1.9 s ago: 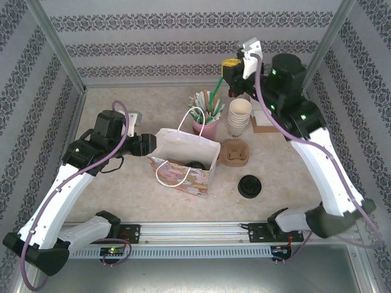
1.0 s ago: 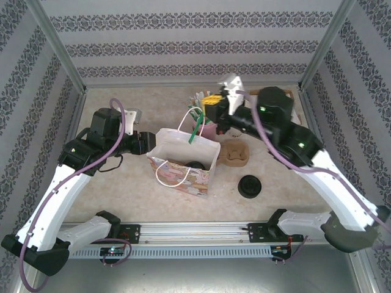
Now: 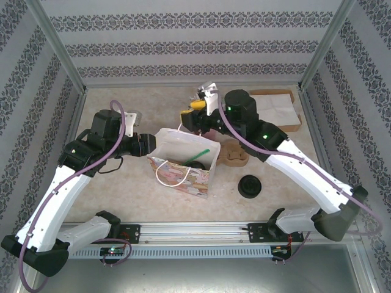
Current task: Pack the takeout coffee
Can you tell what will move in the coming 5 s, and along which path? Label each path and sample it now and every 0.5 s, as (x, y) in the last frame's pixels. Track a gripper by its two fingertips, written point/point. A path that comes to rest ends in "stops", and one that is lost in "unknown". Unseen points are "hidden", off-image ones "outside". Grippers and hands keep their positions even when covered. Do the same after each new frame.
white paper napkin: (274, 110) (274, 110) (274, 110) (274, 110) (274, 110) (274, 110) (274, 110) (271, 99) (268, 87) (253, 81) (188, 96)
robot's right gripper: (180, 113)/(191, 106) (260, 80)/(272, 82) (266, 96)/(274, 101) (270, 99)/(278, 103) (269, 105)/(275, 109) (269, 105)/(276, 110) (270, 109)/(274, 111) (269, 110)/(270, 110) (281, 88)/(281, 89) (262, 72)/(263, 72) (199, 101)/(199, 101)

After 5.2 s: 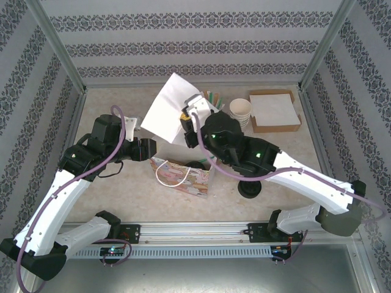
white paper napkin: (178, 112) (177, 130) (178, 139) (180, 149) (181, 151) stops
robot's left gripper: (144, 145)/(156, 146) (145, 146)/(157, 147) (145, 146)/(157, 147) (145, 146)/(157, 147) (145, 146)/(157, 147) (145, 146)/(156, 147) (125, 131)/(147, 134) (95, 133)/(121, 126) (90, 151)/(112, 141) (103, 143)/(124, 138) (110, 140)/(132, 138)
robot's right gripper: (184, 115)/(185, 115) (181, 133)/(181, 133) (180, 144)/(181, 143) (182, 153)/(183, 153) (175, 153)/(182, 148) (191, 136)/(201, 131) (238, 128)/(261, 123) (268, 137)/(294, 140) (275, 147)/(297, 154) (269, 139)/(291, 144) (258, 135)/(279, 137)

